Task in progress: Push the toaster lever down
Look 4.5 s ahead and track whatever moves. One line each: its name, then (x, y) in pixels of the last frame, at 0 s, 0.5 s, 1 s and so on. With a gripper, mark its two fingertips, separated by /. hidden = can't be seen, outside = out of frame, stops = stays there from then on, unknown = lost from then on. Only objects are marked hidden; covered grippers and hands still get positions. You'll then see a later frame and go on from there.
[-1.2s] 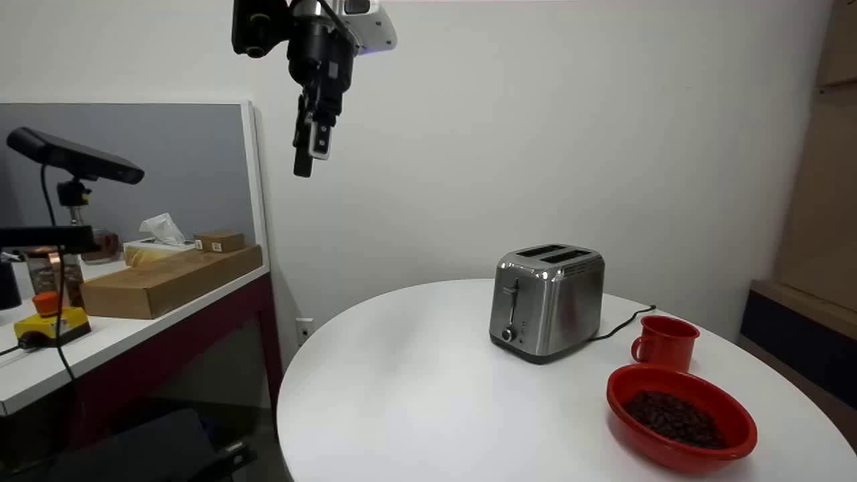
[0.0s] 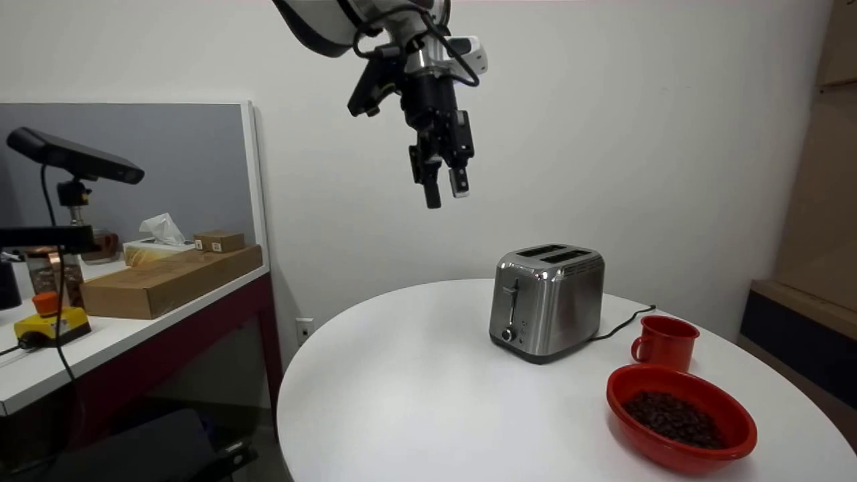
black toaster lever: (509, 289) (509, 289) (509, 289) (509, 289) (509, 289) (509, 297) (509, 312) stops
gripper: (462, 196)/(437, 208) (504, 224)/(495, 226) (508, 247)/(507, 247) (515, 260)/(514, 260) (512, 273)/(512, 273) (512, 291)/(511, 291) (512, 310)/(512, 310) (512, 318)/(512, 318) (508, 321)/(497, 318) (488, 279)/(462, 274)

